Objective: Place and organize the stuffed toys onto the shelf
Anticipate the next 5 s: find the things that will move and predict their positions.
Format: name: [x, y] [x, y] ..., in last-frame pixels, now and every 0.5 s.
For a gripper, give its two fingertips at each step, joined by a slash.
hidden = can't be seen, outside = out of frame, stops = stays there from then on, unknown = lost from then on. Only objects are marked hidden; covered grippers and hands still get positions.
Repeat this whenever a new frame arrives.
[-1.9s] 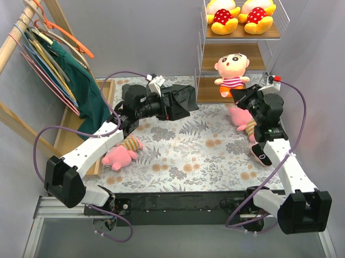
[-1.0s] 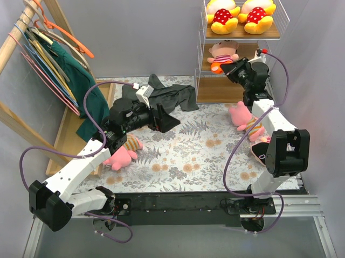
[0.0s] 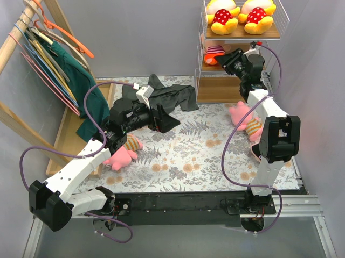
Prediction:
boy doll with orange shorts: [265, 148] [265, 148] [265, 148] [265, 148] [265, 148] [266, 148] [267, 147] [266, 127] [215, 117] [194, 118] [192, 119]
robot's left gripper: [167, 116]/[180, 121] [167, 116]/[180, 121] [167, 116]/[179, 120] [164, 114]/[177, 118] [163, 113]/[177, 118] [163, 114]/[177, 118] [163, 114]/[177, 118] [163, 114]/[177, 118] [164, 114]/[177, 118] [173, 112]/[184, 115] [182, 115]/[187, 119]
robot's right gripper: [215, 57]/[217, 60] [215, 57]/[219, 61] [221, 63]/[225, 68] [248, 100]/[253, 108] [270, 131]/[275, 143] [267, 146]/[273, 156] [274, 148]/[274, 148] [272, 130]/[272, 130] [219, 116]/[219, 116] [199, 119]/[199, 119] [196, 119]/[196, 119]

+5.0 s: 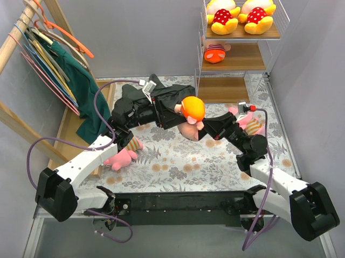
boy doll with orange shorts: [192, 119] [186, 117] [184, 128] [182, 131] [179, 135] [179, 135] [202, 128] [223, 97] [248, 70] [253, 55] [251, 50]
robot's left gripper: [182, 115]/[187, 119] [184, 116]/[184, 116] [180, 125]/[181, 125] [179, 128]/[179, 128] [178, 129]/[178, 130] [178, 130]/[178, 130] [169, 123]/[183, 126] [166, 117]/[181, 120] [167, 117]/[182, 120] stops
robot's right gripper: [197, 119]/[197, 119] [191, 118]/[196, 115] [195, 104]/[205, 99] [180, 116]/[190, 111] [182, 122]/[191, 117] [186, 123]/[188, 123] [210, 118]/[210, 118] [234, 98]/[234, 98] [262, 80]/[262, 80] [264, 70]/[264, 70] [261, 58]/[261, 58]

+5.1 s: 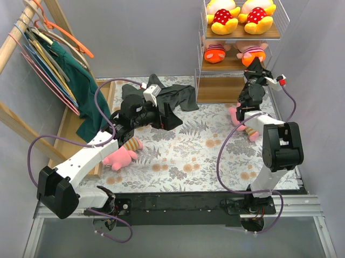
boy doll with orange shorts: [251, 49] [248, 45] [245, 44] [248, 45] stops
pink plush with striped shirt: [246, 121] [246, 121] [246, 121] [246, 121] [246, 121] [246, 121] [246, 121] [245, 121] [225, 127] [192, 136] [193, 133]
robot's right gripper: [258, 58]/[258, 58] [255, 54]/[255, 54] [250, 53]/[252, 57] [257, 54]/[260, 66] [249, 70]/[254, 81] [249, 115]/[259, 126] [245, 124]/[261, 122] [248, 128]/[258, 126] [227, 125]/[227, 125] [200, 145]/[200, 145] [204, 135]/[209, 137]

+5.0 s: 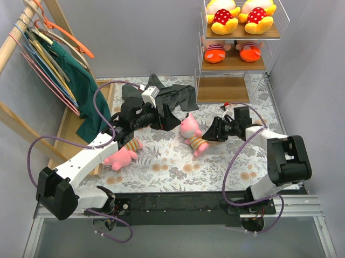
pink plush with striped shirt: [193, 133] [197, 132] [198, 132] [198, 132] [200, 132] [202, 131] [208, 129] [232, 108] [235, 91] [231, 82] [230, 82]
robot's right gripper: [202, 137]/[206, 139] [211, 131]/[218, 135] [211, 137]/[215, 146] [199, 142]/[203, 151] [202, 141]/[204, 150] [204, 143]/[205, 148] [215, 139]/[215, 139] [238, 117]/[238, 117] [240, 104]/[240, 104] [234, 91]/[234, 91] [236, 91]/[236, 91]

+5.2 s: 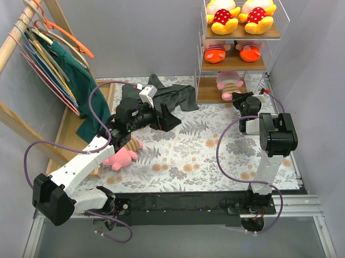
pink plush with striped shirt: [122, 153] [122, 153] [122, 153] [122, 153] [122, 153] [121, 154] [133, 151] [169, 143] [178, 146] [184, 149] [181, 147]
robot's left gripper: [167, 117]/[181, 121] [167, 117]/[181, 121] [167, 117]/[181, 121] [164, 117]/[179, 120] [139, 128]/[157, 124] [130, 137]/[143, 135] [133, 141]/[136, 141] [161, 137]/[161, 137] [175, 135]/[176, 135] [178, 138]/[178, 138] [180, 137]/[180, 137]
robot's right gripper: [235, 93]/[235, 93] [237, 95]/[237, 95] [239, 93]/[242, 98] [241, 92]/[246, 98] [222, 115]/[226, 119] [216, 117]/[221, 119] [216, 117]/[221, 120] [203, 125]/[208, 126] [184, 134]/[187, 136] [186, 131]/[190, 135] [186, 125]/[191, 128]

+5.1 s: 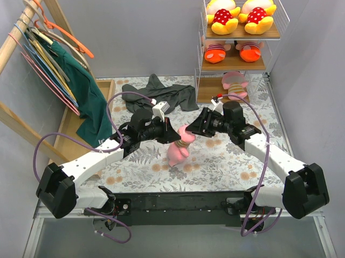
pink plush with striped shirt: [180, 146] [181, 145] [186, 136] [198, 116] [210, 109] [211, 102] [210, 96] [210, 89] [209, 85] stops
robot's left gripper: [180, 137]/[181, 137] [179, 140]/[179, 140] [173, 135]/[185, 139] [161, 118]/[177, 123] [147, 111]/[166, 115] [146, 111]/[164, 116] [147, 112]/[164, 118] [148, 113]/[165, 119] stops
robot's right gripper: [186, 129]/[191, 131] [184, 134]/[186, 135] [185, 128]/[185, 128] [195, 114]/[195, 114] [208, 114]/[208, 114] [205, 111]/[205, 111] [207, 108]/[207, 108] [207, 102]/[207, 102] [206, 95]/[206, 93] [209, 96]/[209, 86] [194, 118]/[198, 106]

